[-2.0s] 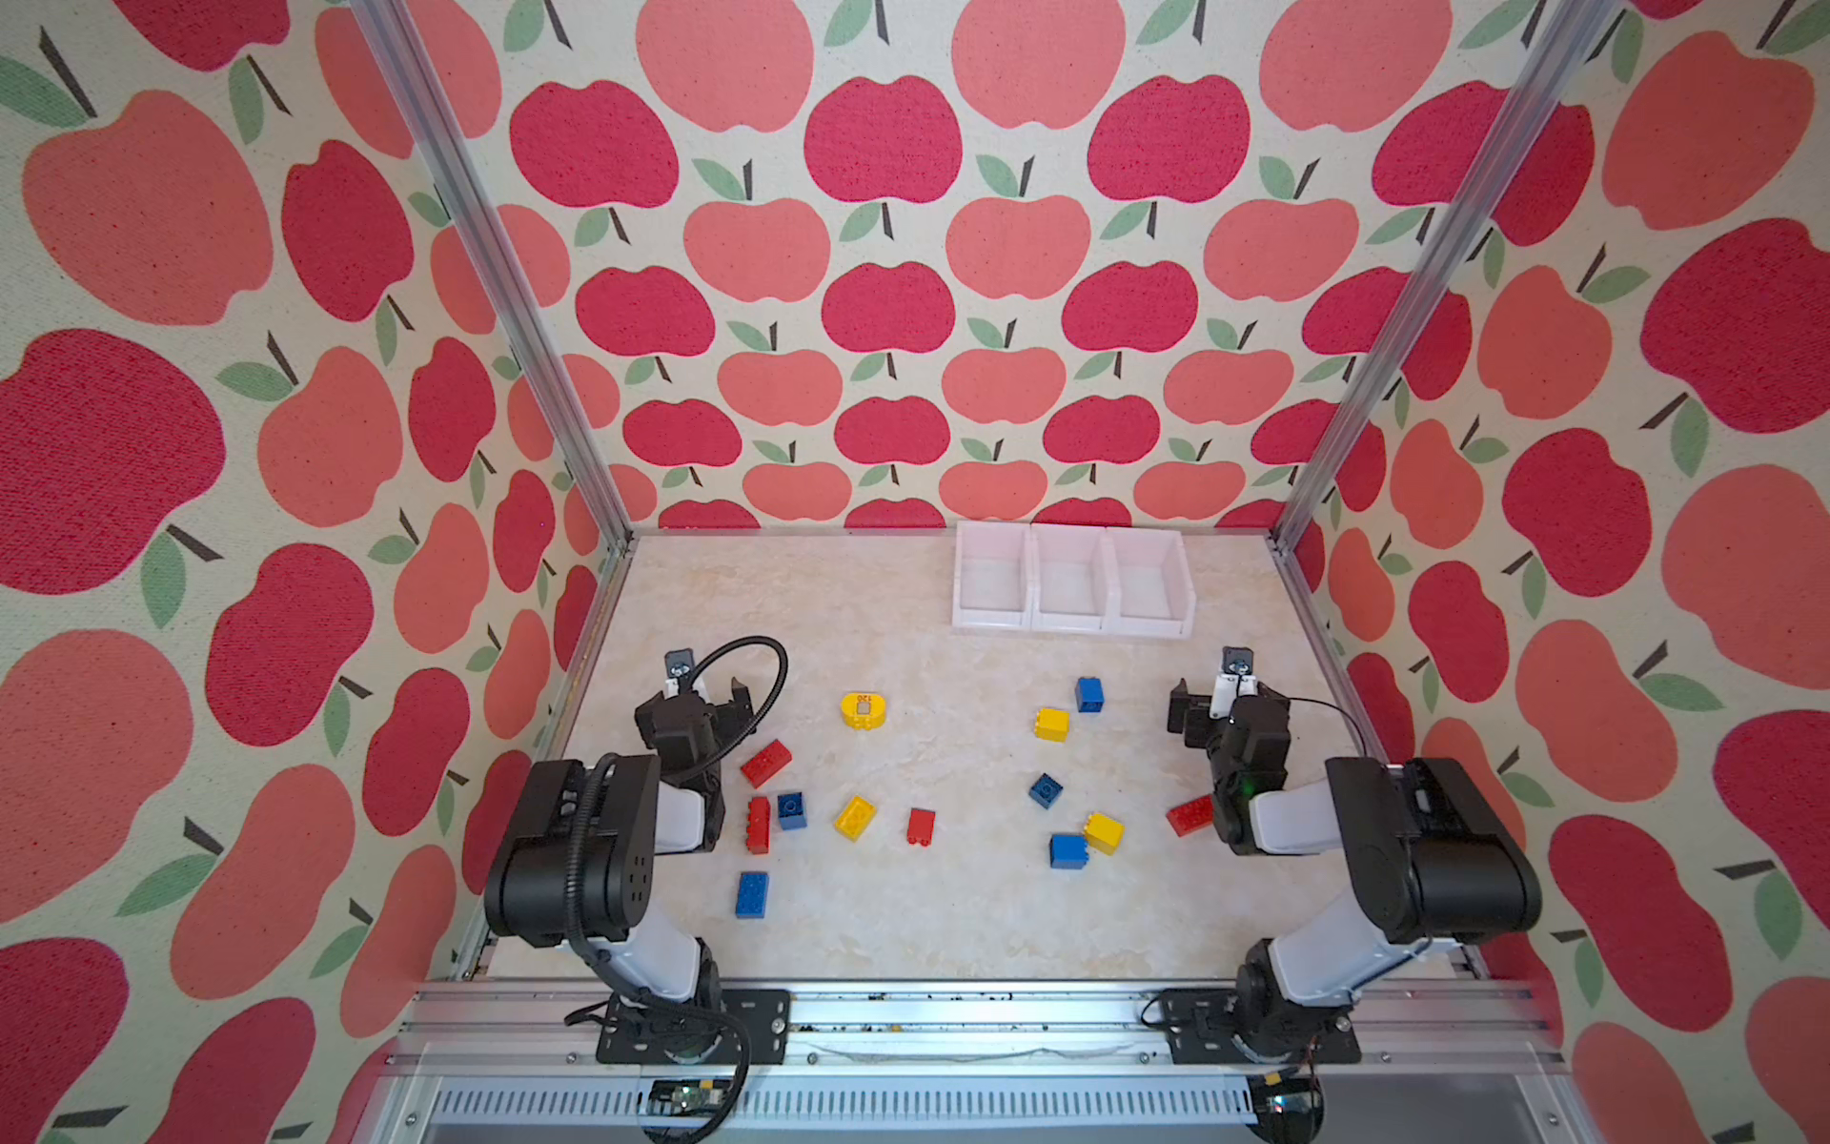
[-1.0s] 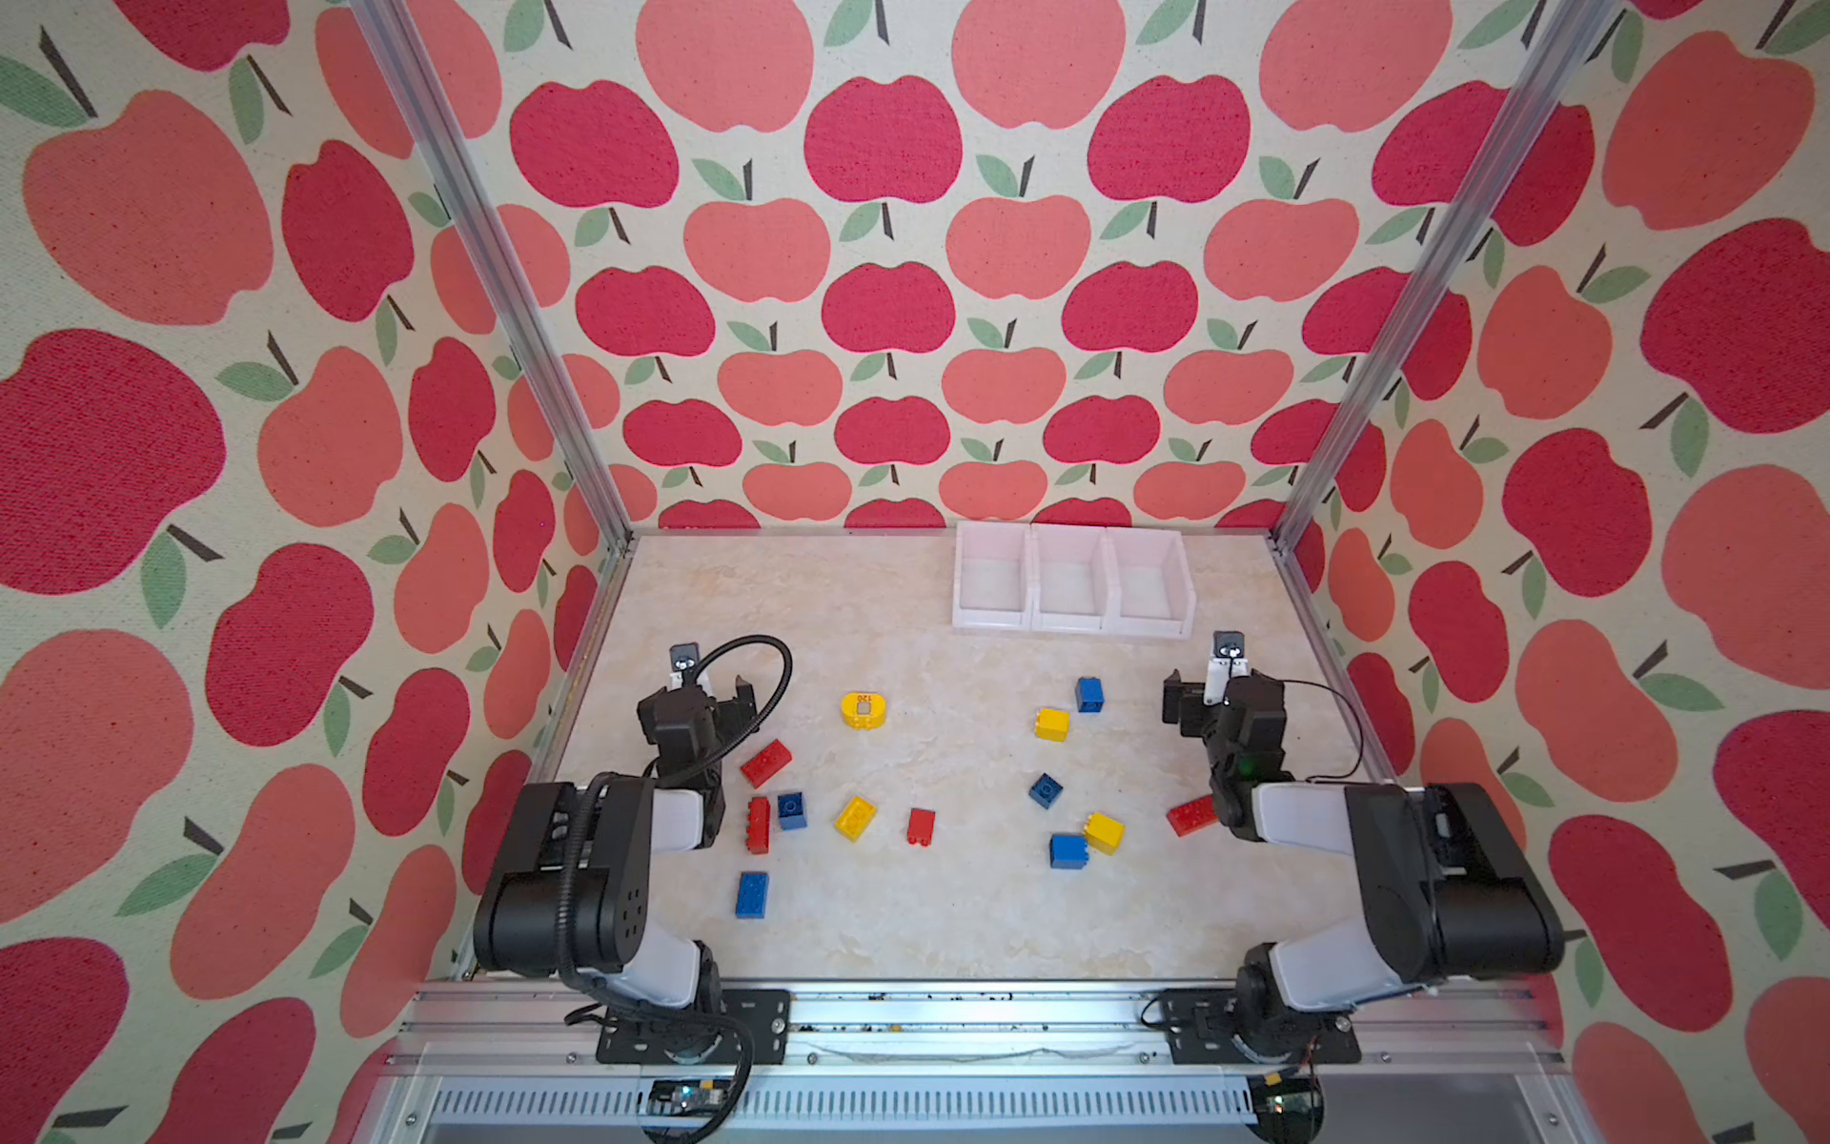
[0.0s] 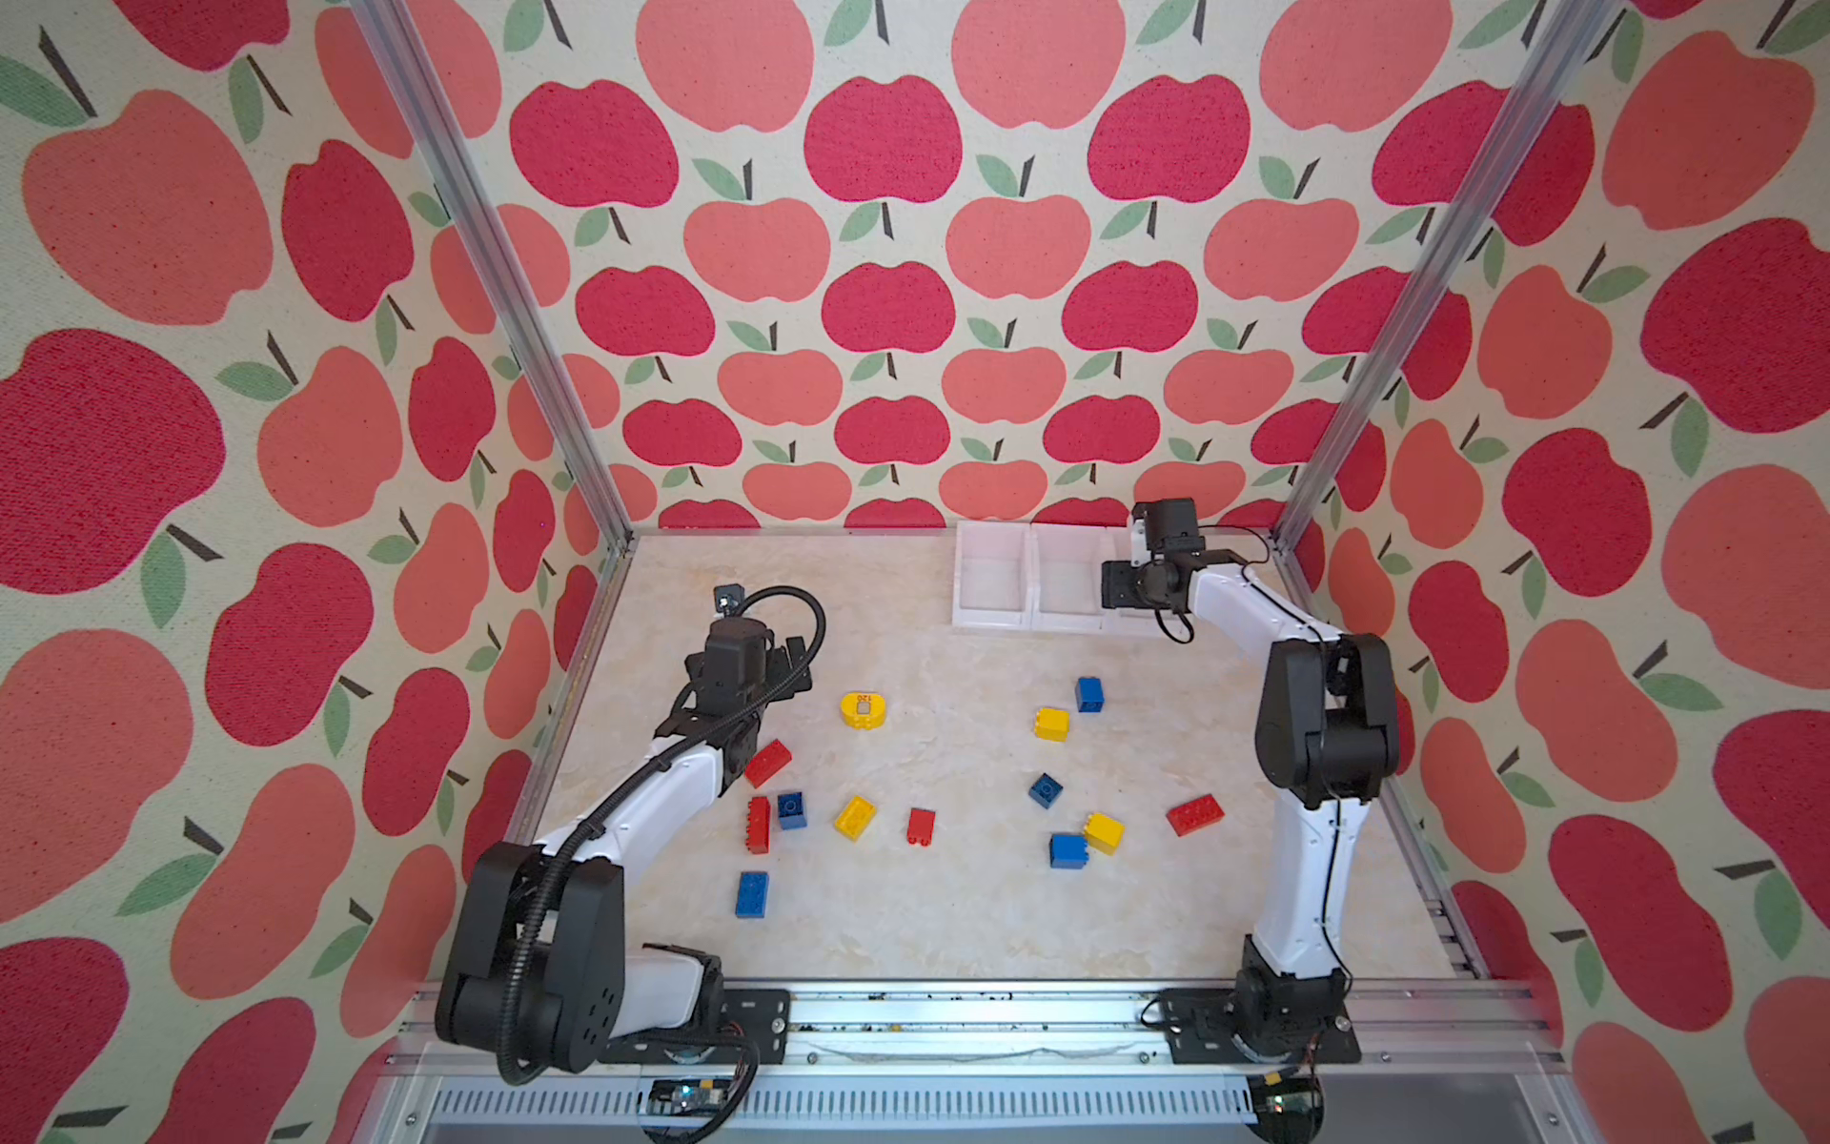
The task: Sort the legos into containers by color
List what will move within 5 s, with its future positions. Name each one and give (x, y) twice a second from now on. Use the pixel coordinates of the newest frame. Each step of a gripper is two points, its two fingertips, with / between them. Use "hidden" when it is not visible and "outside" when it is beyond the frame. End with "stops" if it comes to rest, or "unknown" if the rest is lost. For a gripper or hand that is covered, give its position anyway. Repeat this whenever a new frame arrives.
white three-compartment tray: (1072, 581) (1046, 588) (1008, 599) (969, 611) (934, 629) stops
right gripper: (1107, 586)/(1124, 586) (1081, 591)/(1096, 591) (1038, 602)/(1054, 602) (995, 613)/(1012, 613) (957, 632)/(974, 632) (952, 632)/(984, 632) (972, 635)/(1031, 632) (998, 688)/(1064, 685) (1016, 722)/(1079, 719) (1024, 724)/(1074, 723) (1031, 726)/(1070, 726)

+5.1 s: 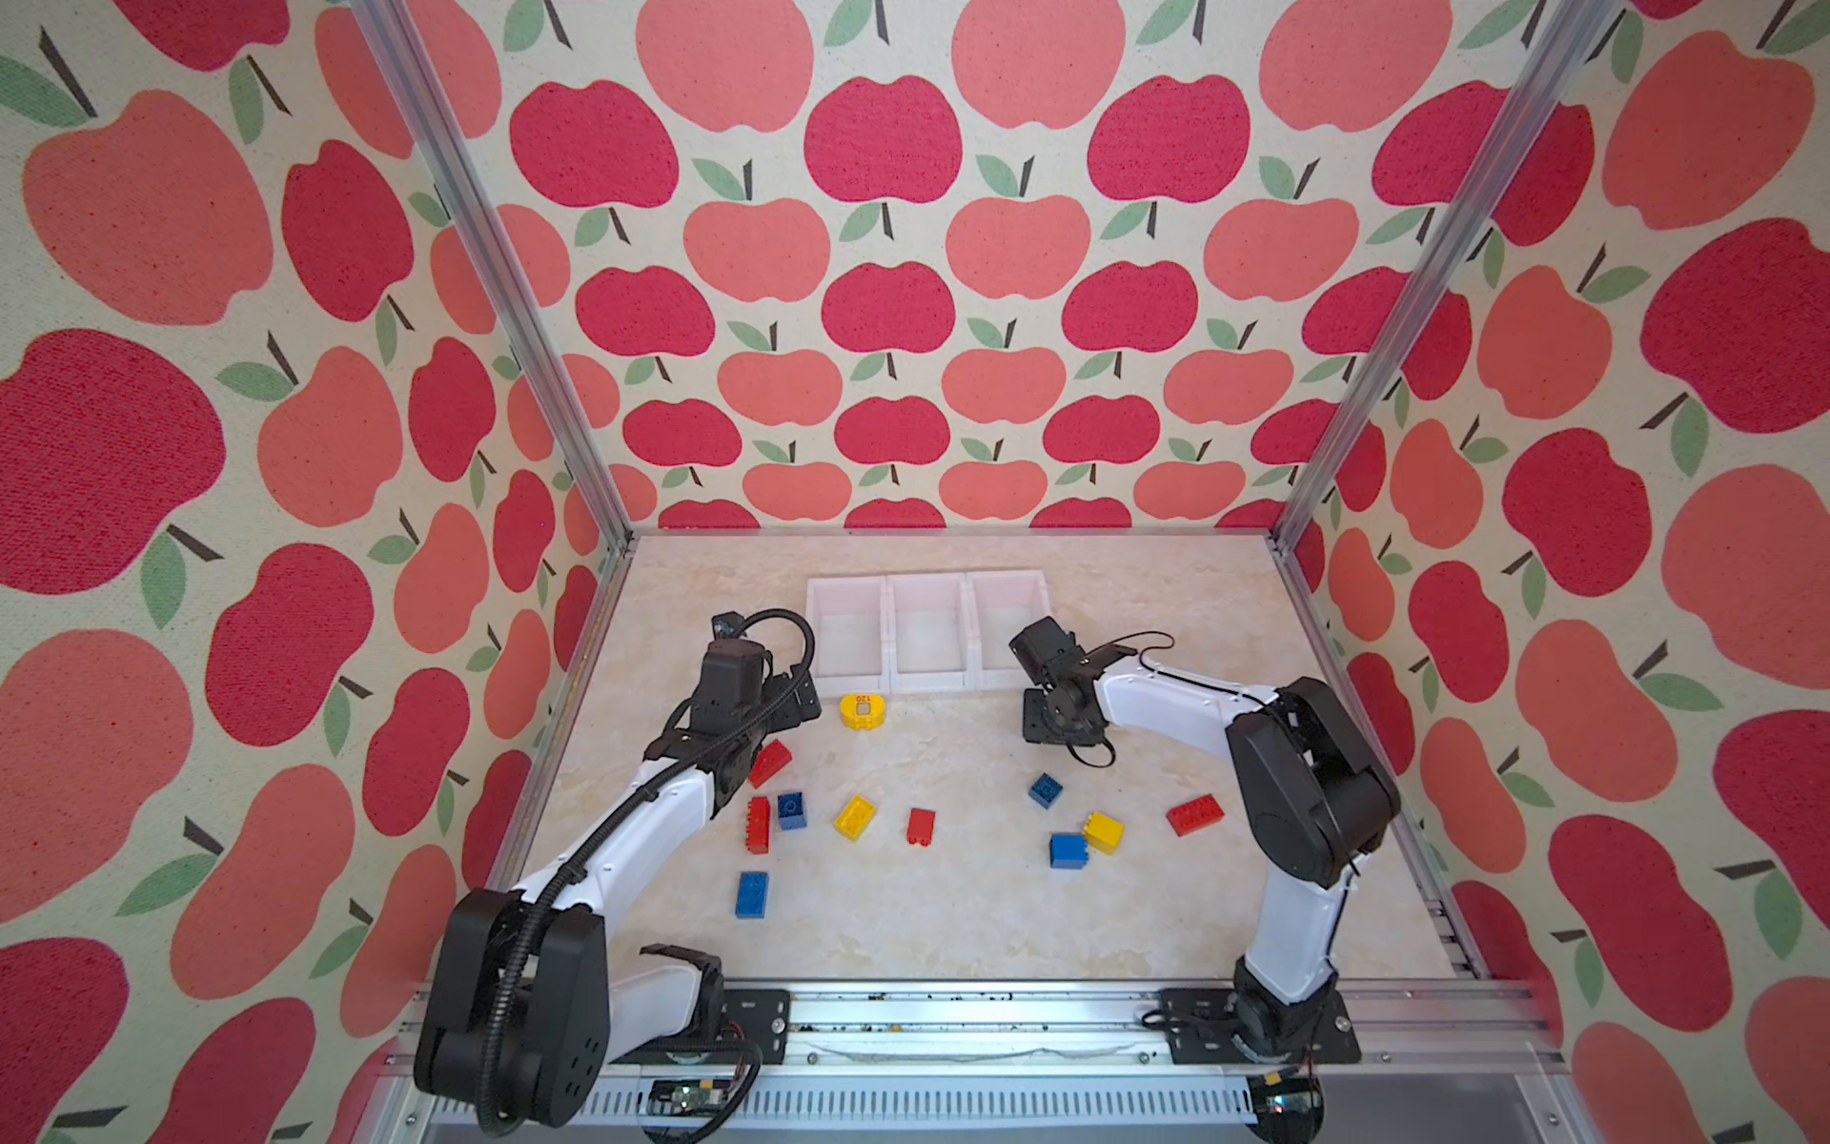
right gripper: (1032, 726)/(1069, 726) (1032, 705)/(1069, 705) (1012, 646)/(1049, 645) (988, 631)/(1029, 629) (992, 633)/(1050, 631) (1033, 652)/(1095, 655) (1094, 722)/(1164, 744) (1147, 765)/(1221, 812) (1167, 786)/(1234, 846) (1175, 795)/(1224, 843) (1183, 803)/(1215, 840)

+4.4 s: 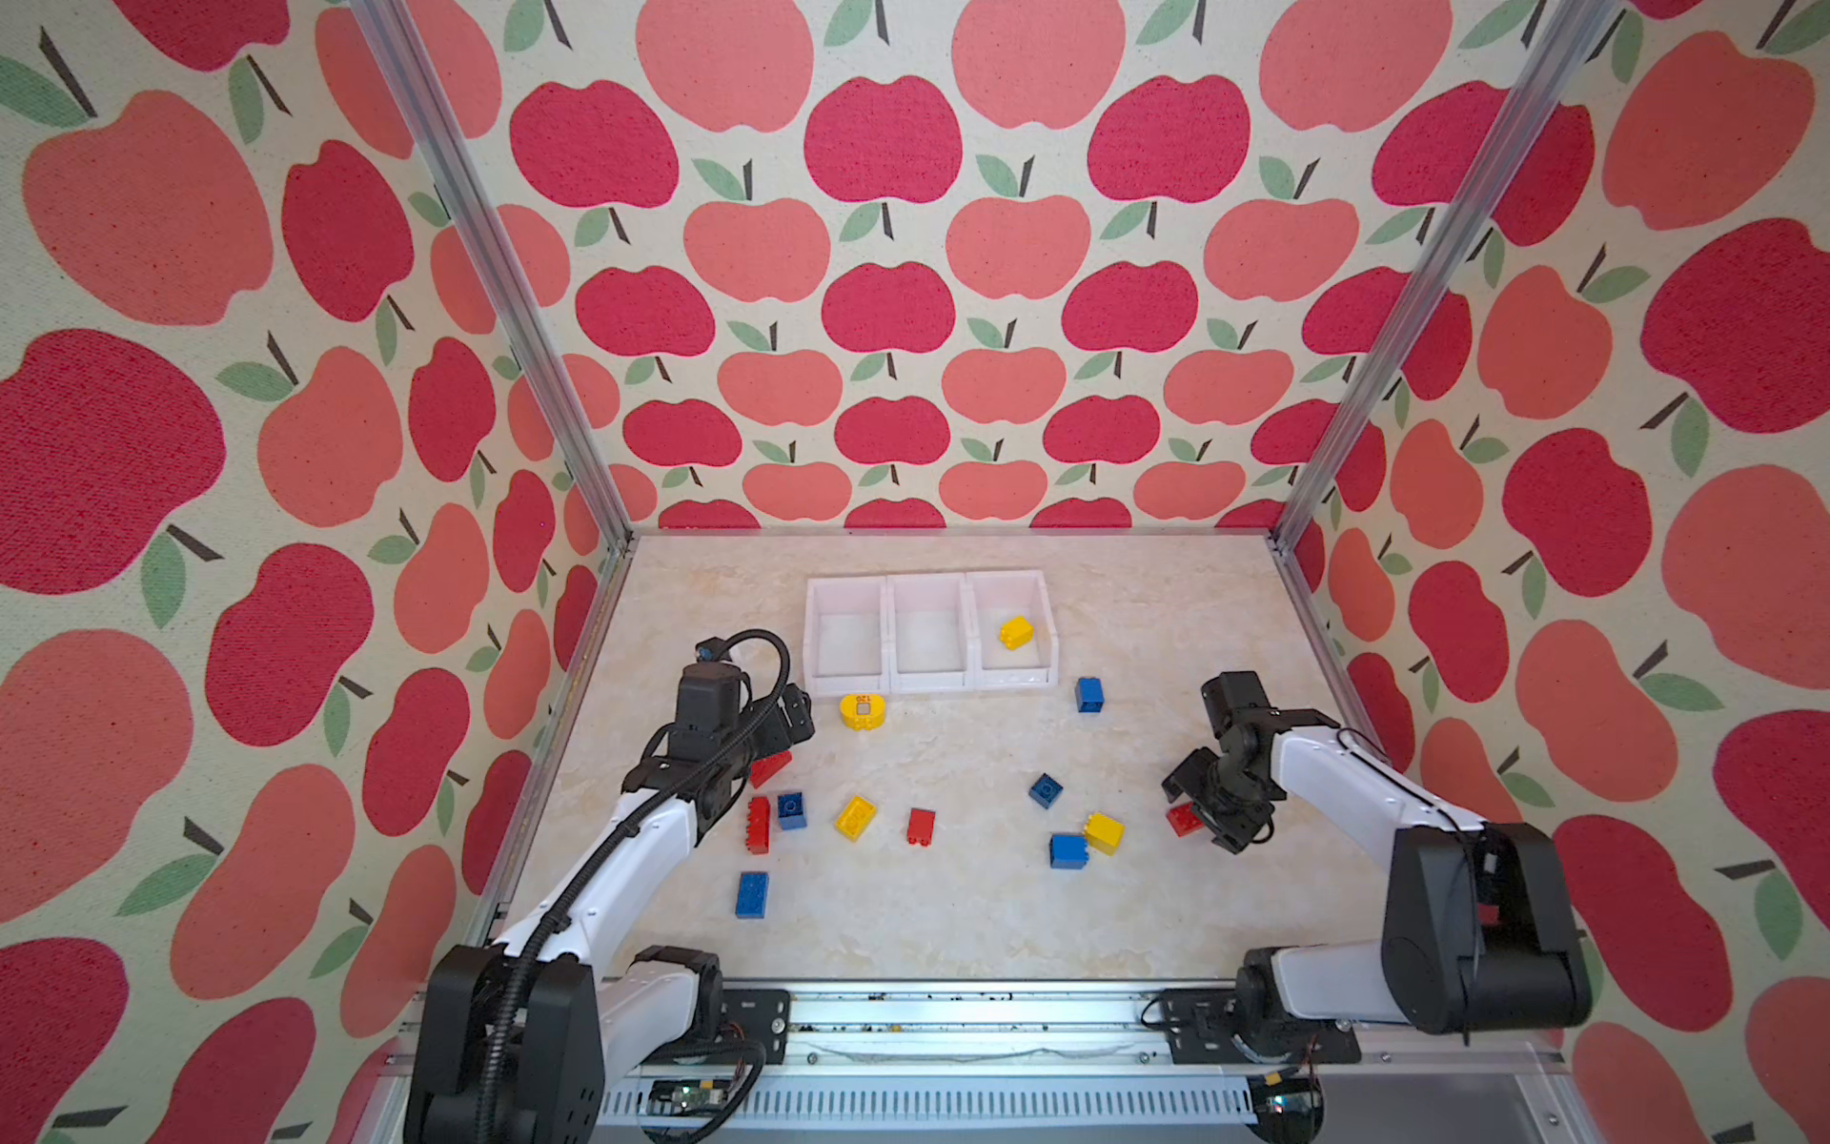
long red lego brick: (1195, 815) (1201, 824) (1195, 821) (1165, 764) (1147, 729) hidden hidden (932, 641) stops
right gripper: (1172, 792)/(1227, 844) (1184, 804)/(1215, 841) (1178, 801)/(1212, 838) (1144, 749)/(1180, 777) (1080, 701)/(1117, 717) (970, 660)/(1008, 659) (920, 637)/(955, 628) (917, 634)/(958, 625) (929, 650)/(976, 638) (946, 675)/(998, 659) (967, 709)/(1023, 688)

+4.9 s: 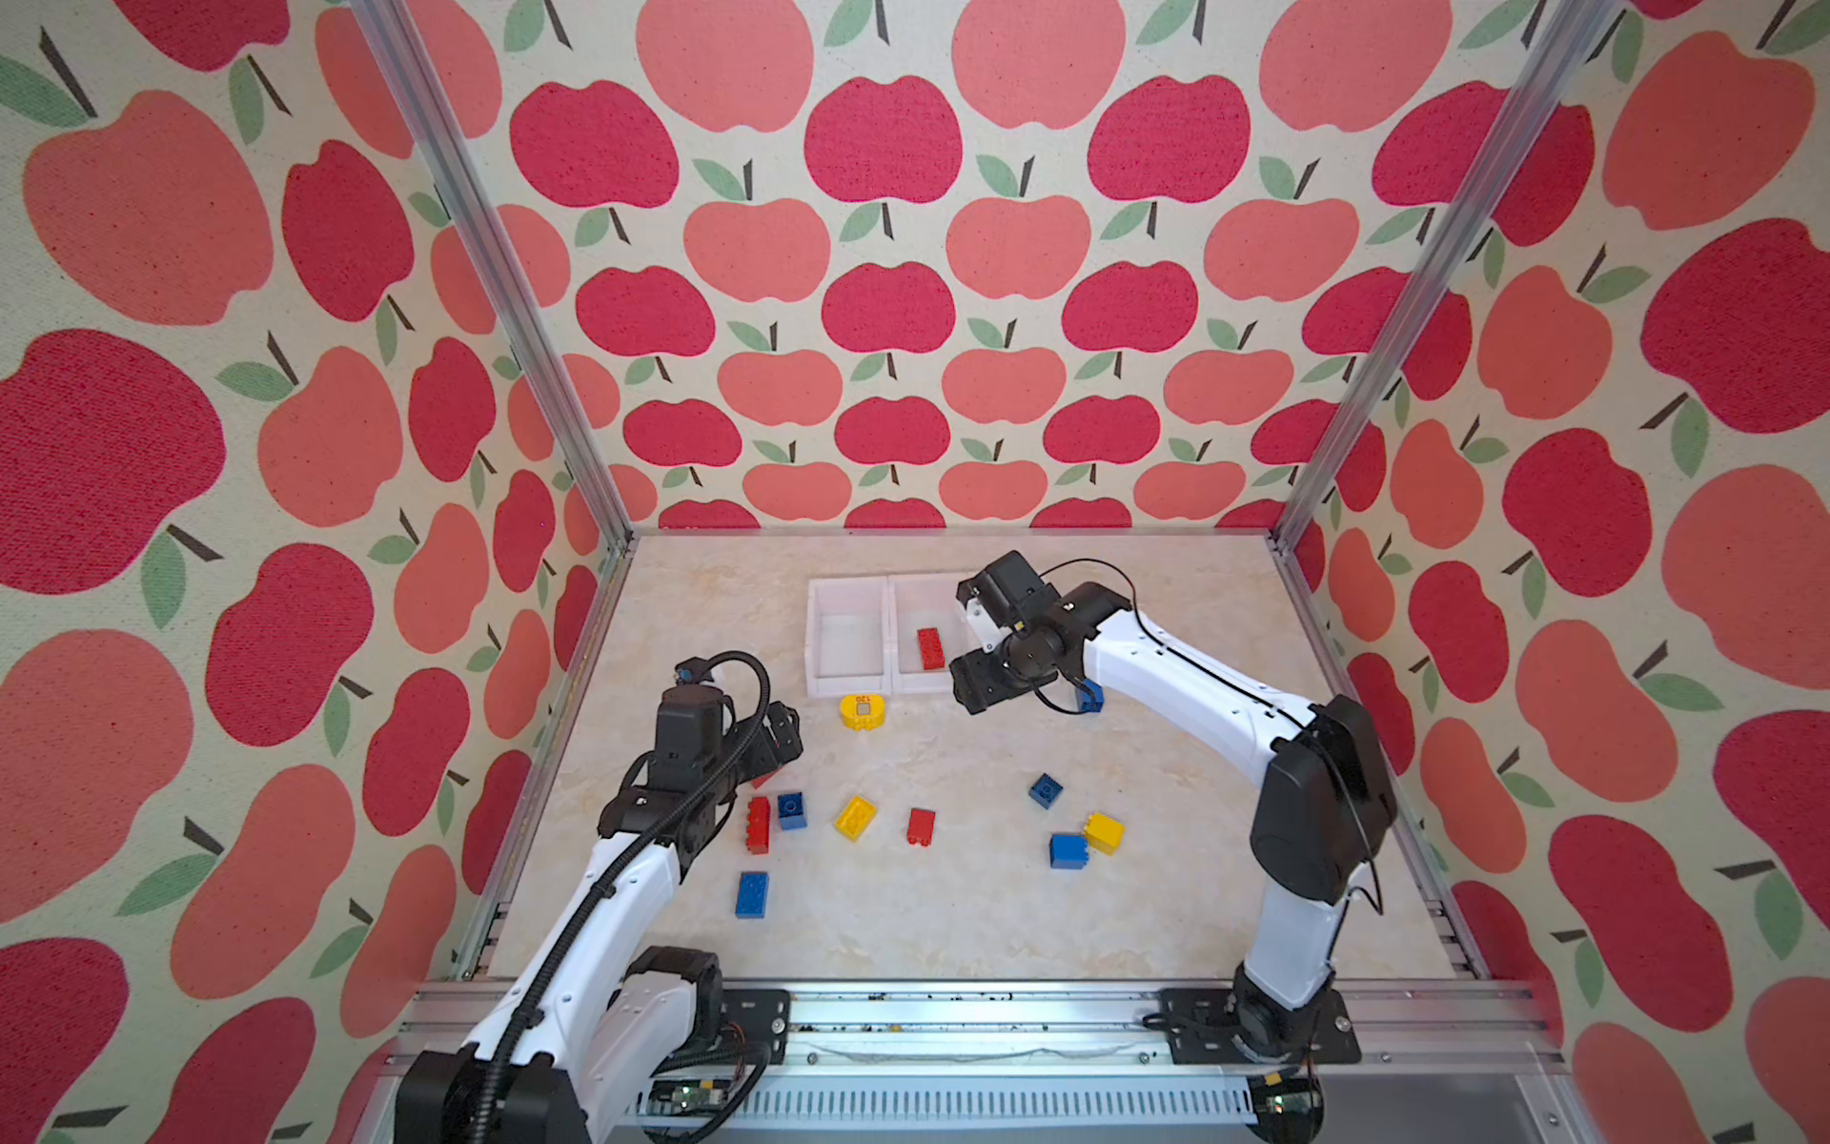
small dark blue lego brick: (1047, 789) hidden hidden hidden hidden hidden hidden hidden hidden (838, 664) (836, 662)
right gripper: (964, 704)/(1021, 684) (986, 742)/(1041, 718) (1008, 781)/(1061, 753) (1026, 808)/(1072, 779) (1032, 804)/(1064, 781) (1019, 786)/(1050, 763) (982, 747)/(1014, 725) (924, 708)/(956, 686) (866, 668)/(897, 648) (841, 663)/(878, 641) (838, 668)/(884, 642)

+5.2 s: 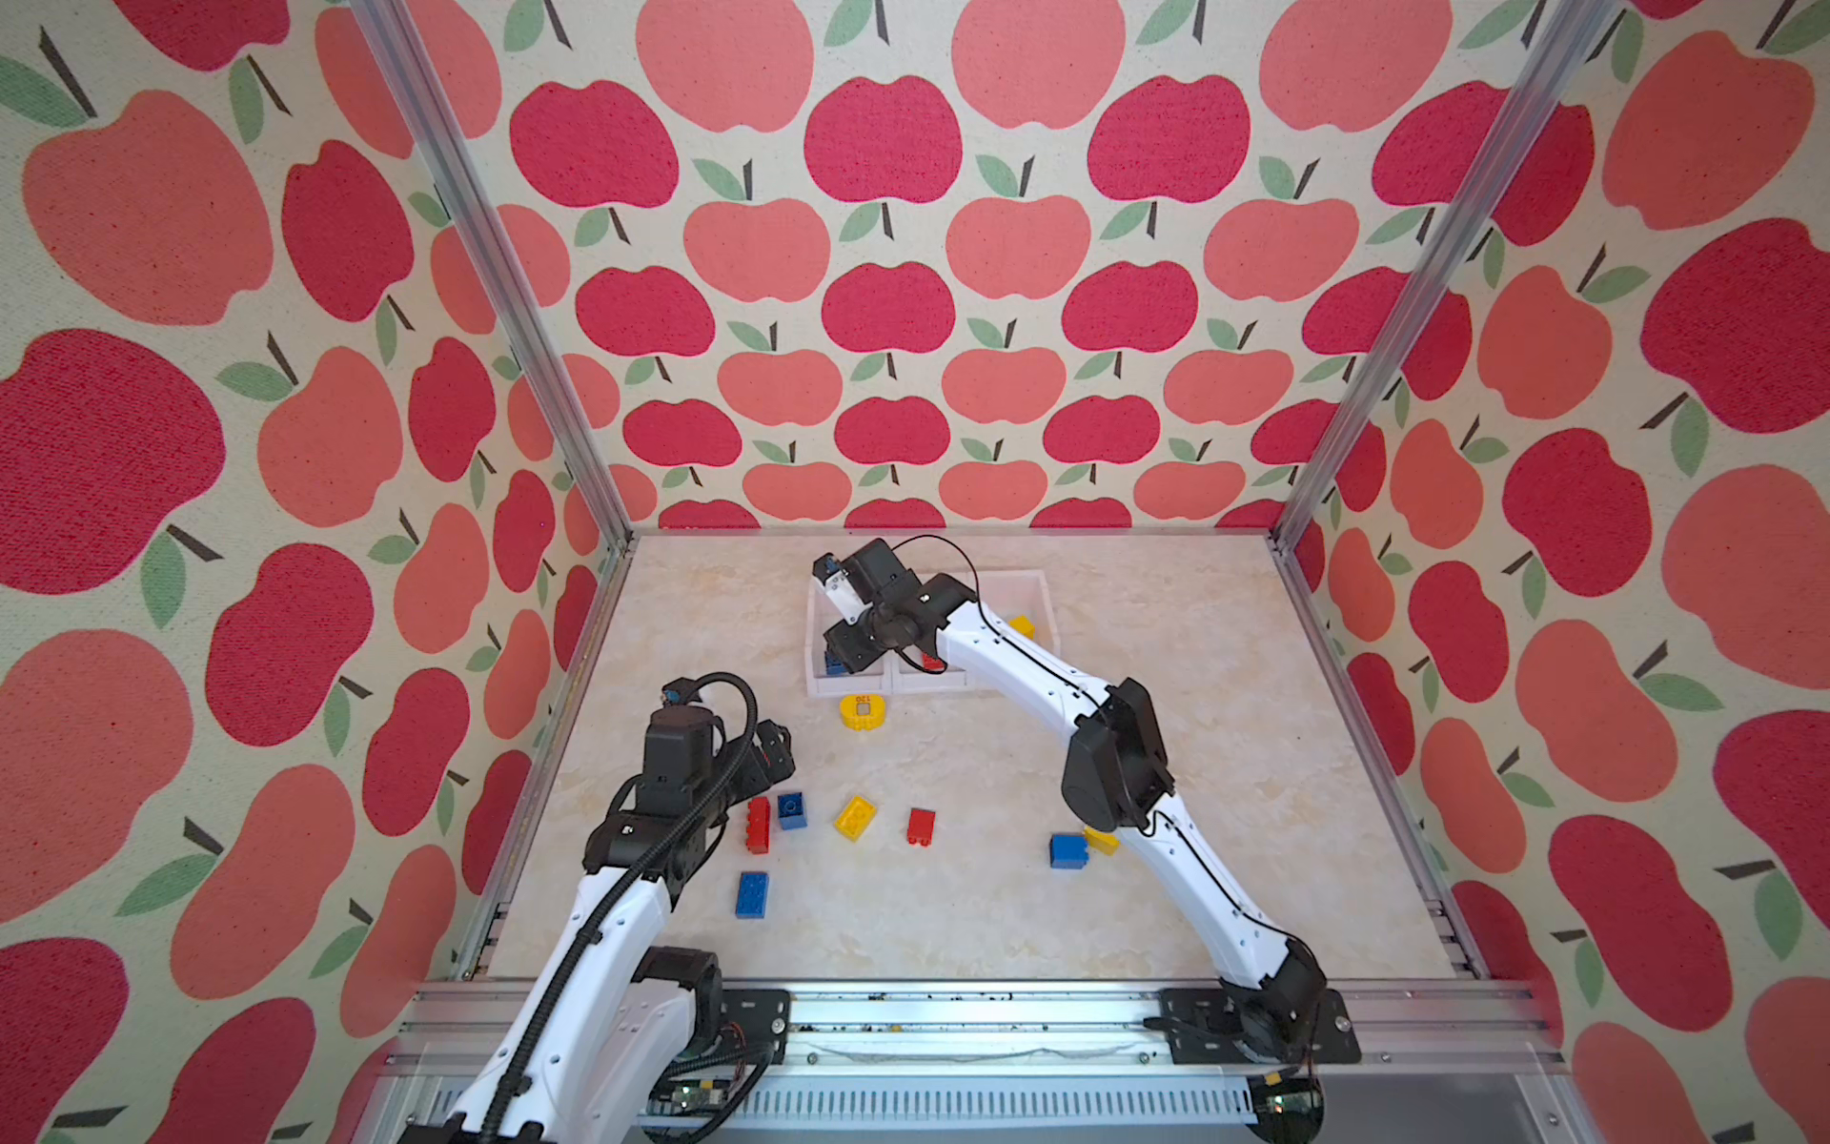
left gripper: (683, 758)/(775, 726) (694, 763)/(772, 720) (709, 779)/(785, 726) (722, 792)/(798, 736) (730, 791)/(800, 741) (741, 780)/(793, 746) (747, 771)/(799, 738) (779, 732)/(831, 705) (850, 675)/(904, 659) (897, 630)/(951, 622) (900, 616)/(954, 613)
right gripper: (838, 669)/(886, 641) (872, 681)/(921, 652) (935, 732)/(989, 705) (989, 774)/(1046, 749) (998, 770)/(1055, 747) (1003, 774)/(1060, 752) (1018, 786)/(1076, 767) (1044, 809)/(1104, 796) (1058, 820)/(1118, 809) stops

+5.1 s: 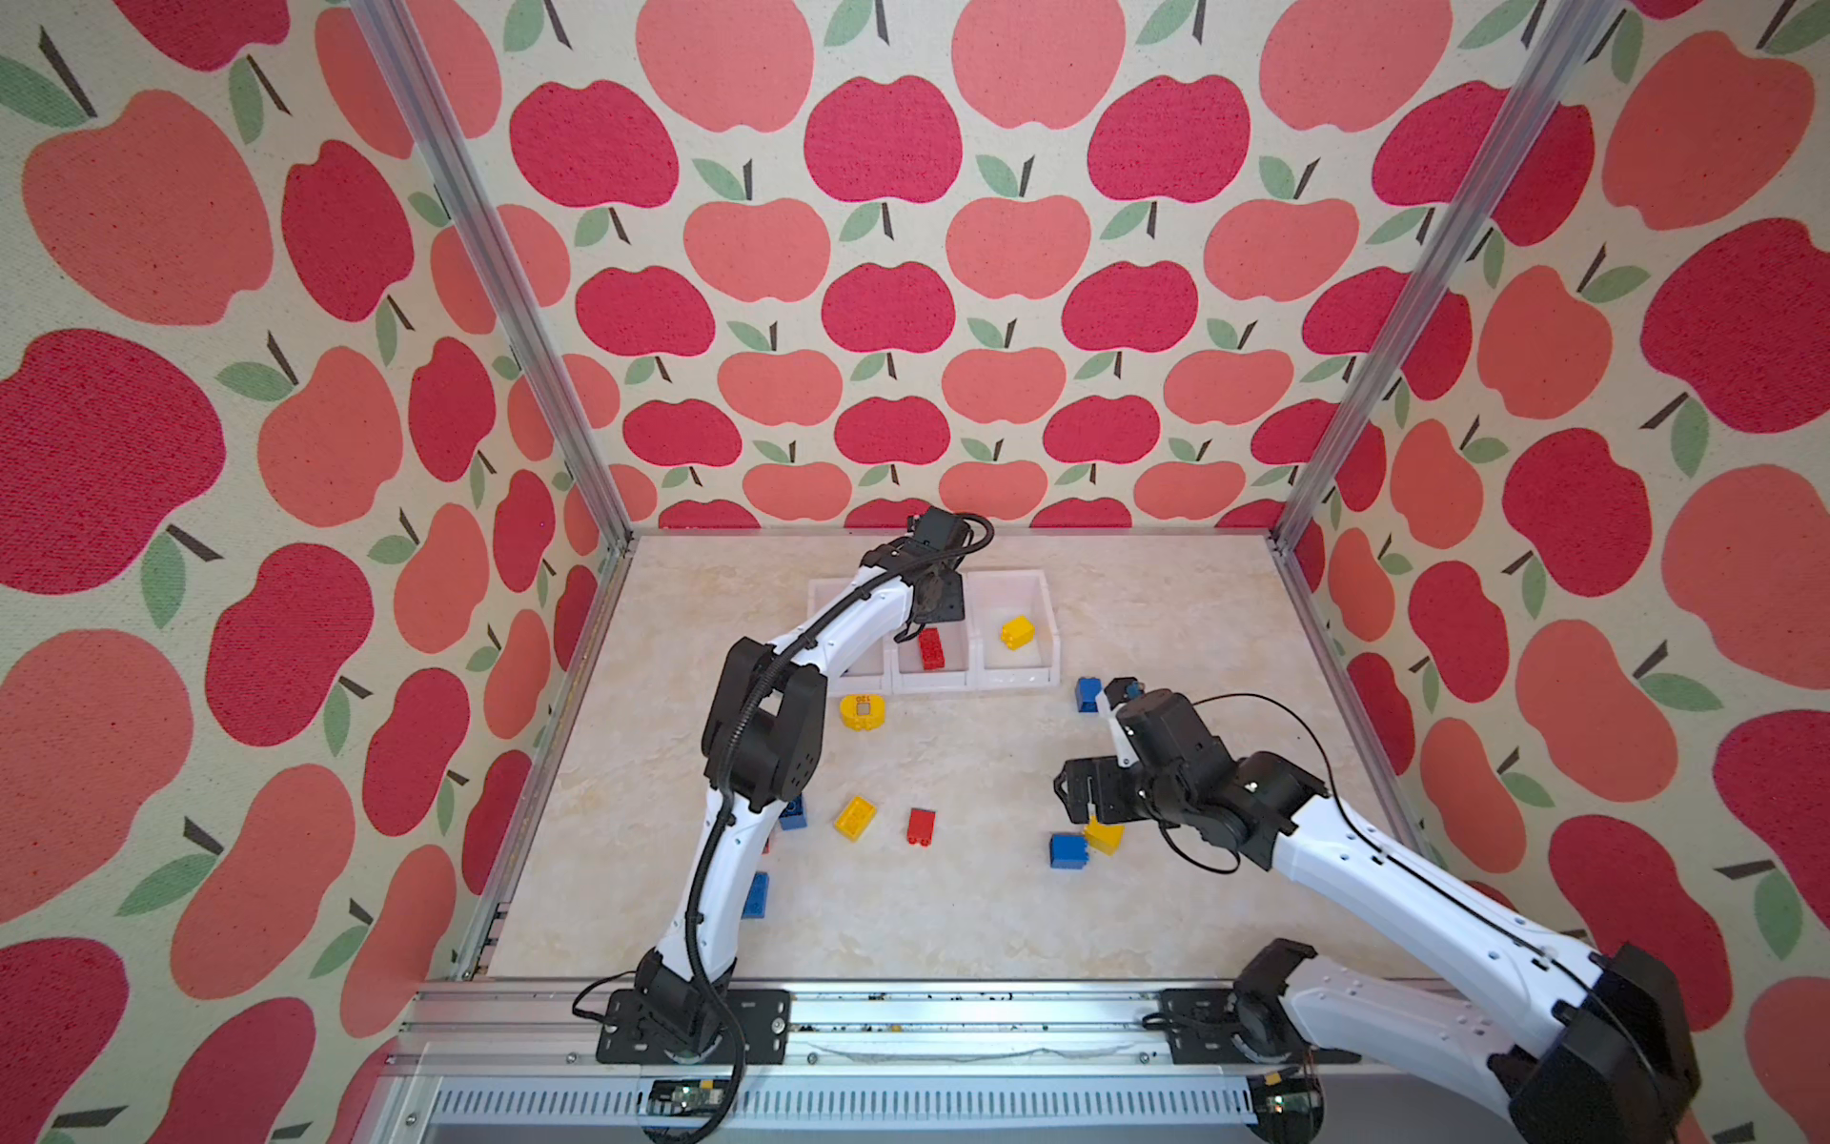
left gripper: (898, 615)/(952, 612) (895, 618)/(958, 618) (889, 621)/(961, 621) (866, 649)/(944, 641) (842, 683)/(920, 667) (823, 709)/(901, 686) (815, 718)/(895, 695) (812, 718)/(892, 695) (801, 726)/(881, 703) (789, 737)/(869, 714) (783, 741)/(864, 718)
right gripper: (1067, 815)/(1127, 807) (1067, 815)/(1127, 807) (1075, 815)/(1135, 812) (1084, 809)/(1144, 827) (1076, 809)/(1137, 835) (1069, 809)/(1132, 844) (1078, 815)/(1124, 841) (1081, 815)/(1121, 838) (1070, 778)/(1111, 797) (1033, 685)/(1073, 691) (1009, 641)/(1049, 638)

